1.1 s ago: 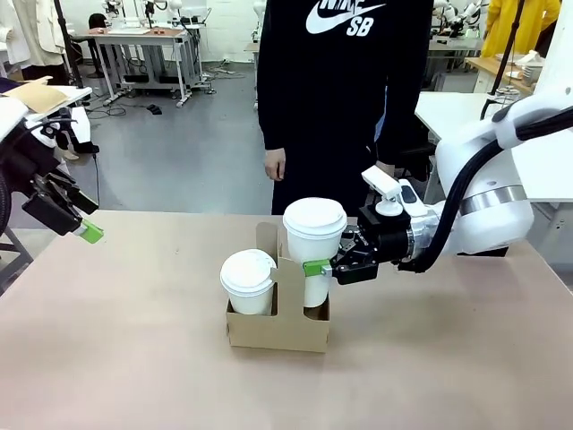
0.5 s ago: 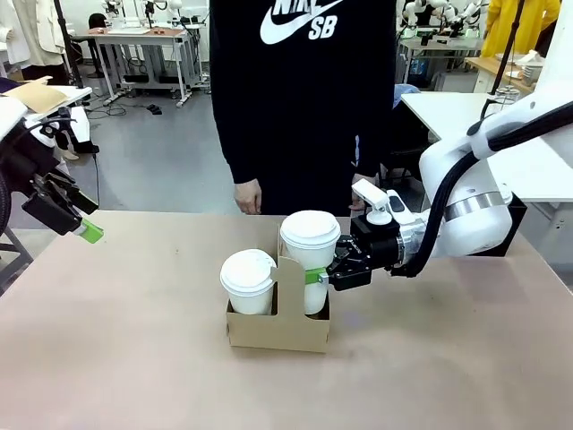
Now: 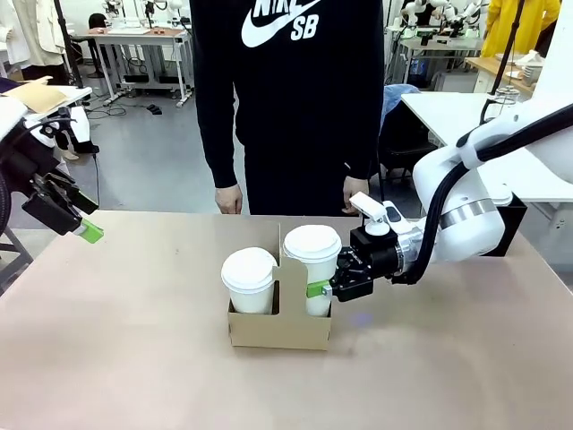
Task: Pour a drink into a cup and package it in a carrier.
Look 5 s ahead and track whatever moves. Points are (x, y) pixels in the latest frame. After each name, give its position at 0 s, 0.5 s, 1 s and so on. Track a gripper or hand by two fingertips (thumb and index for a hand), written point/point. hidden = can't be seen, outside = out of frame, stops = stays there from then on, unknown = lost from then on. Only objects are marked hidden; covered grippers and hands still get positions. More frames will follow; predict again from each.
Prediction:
white lidded paper cup: (312, 273) (312, 286) (318, 291) (320, 291) (320, 291) (320, 291) (320, 291) (321, 289) (323, 286) (325, 284) (370, 195)
white lidded paper cup: (251, 290) (253, 291) (260, 291) (261, 290) (261, 290) (261, 290) (261, 290) (262, 288) (263, 284) (265, 281) (336, 197)
brown cardboard cup carrier: (280, 300) (282, 300) (288, 299) (288, 299) (288, 299) (288, 299) (288, 299) (289, 297) (290, 295) (292, 293) (352, 205)
hand on the left: (238, 213)/(233, 217) (248, 211)/(244, 215) (267, 212)/(261, 216) (274, 212)/(269, 216) (273, 211)/(269, 215) (271, 209)/(267, 212) (274, 212)/(269, 215) (283, 219)/(277, 224) (292, 226)/(287, 235) (302, 234)/(297, 245) (364, 154)/(366, 158)
hand on the right: (346, 205)/(344, 211) (346, 207)/(346, 213) (366, 209)/(367, 215) (381, 211)/(382, 216) (372, 212)/(377, 217) (369, 212)/(372, 217) (371, 211)/(369, 215) (367, 199)/(364, 204) (360, 185)/(359, 190) (354, 171)/(353, 177) (355, 161)/(353, 166)
robot's right gripper: (291, 270)/(306, 291) (291, 285)/(309, 306) (298, 280)/(320, 307) (322, 262)/(343, 290) (387, 245)/(398, 272) (476, 235)/(467, 246) (497, 242)/(481, 249) stops

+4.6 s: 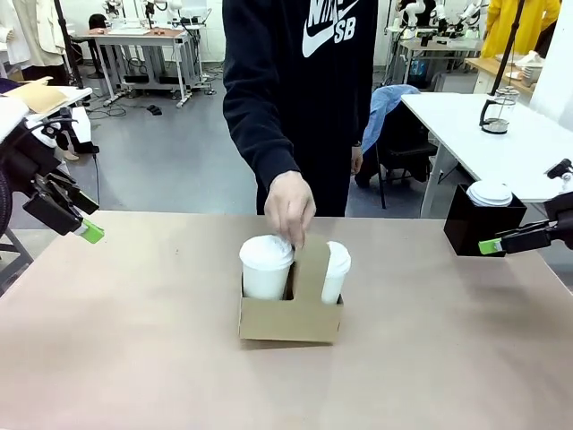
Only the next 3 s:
white lidded paper cup: (325, 283) (381, 172) (449, 121) (524, 109) (527, 114) stops
white lidded paper cup: (265, 280) (354, 177) (430, 127) (498, 114) (505, 116) (511, 118) (511, 118)
brown cardboard cup carrier: (292, 292) (367, 183) (440, 131) (512, 116) (517, 119) (521, 121) (521, 121)
hand on the left: (304, 236)/(299, 247) (379, 133)/(382, 136) (452, 87)/(459, 86) (525, 78)/(531, 77) (528, 86)/(534, 85) (511, 106)/(516, 104) (414, 170)/(409, 167)

